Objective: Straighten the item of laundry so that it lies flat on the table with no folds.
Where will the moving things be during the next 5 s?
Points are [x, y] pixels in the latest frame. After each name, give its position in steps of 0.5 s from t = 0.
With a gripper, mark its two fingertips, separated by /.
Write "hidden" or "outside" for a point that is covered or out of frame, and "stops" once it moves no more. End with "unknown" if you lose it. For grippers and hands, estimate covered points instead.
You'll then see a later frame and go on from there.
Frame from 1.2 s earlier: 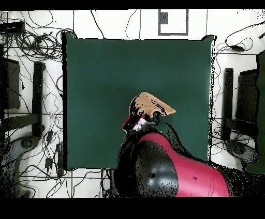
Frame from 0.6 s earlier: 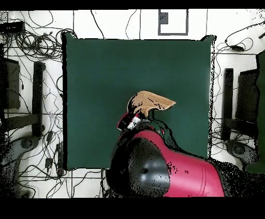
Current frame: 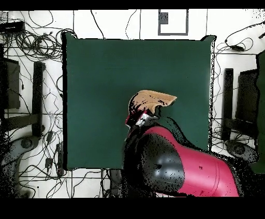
orange cloth: [148, 102] [147, 101] [146, 100] [143, 99] [139, 98] [135, 99] [130, 98] [125, 97] [122, 98] [119, 99] [118, 99]
gripper: [152, 112]/[152, 112] [151, 110]/[151, 110] [149, 110]/[149, 110] [145, 113]/[145, 113] [132, 113]/[132, 113] [121, 111]/[121, 111] [116, 106]/[116, 106] [117, 104]/[117, 104] [120, 102]/[120, 102] [123, 96]/[123, 96] [121, 93]/[121, 93]

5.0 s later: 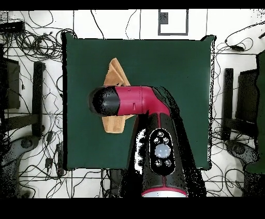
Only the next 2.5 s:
gripper: [121, 93]/[121, 93] [122, 91]/[122, 91] [117, 85]/[117, 85] [101, 80]/[101, 80] [98, 82]/[98, 82] [103, 85]/[103, 85]

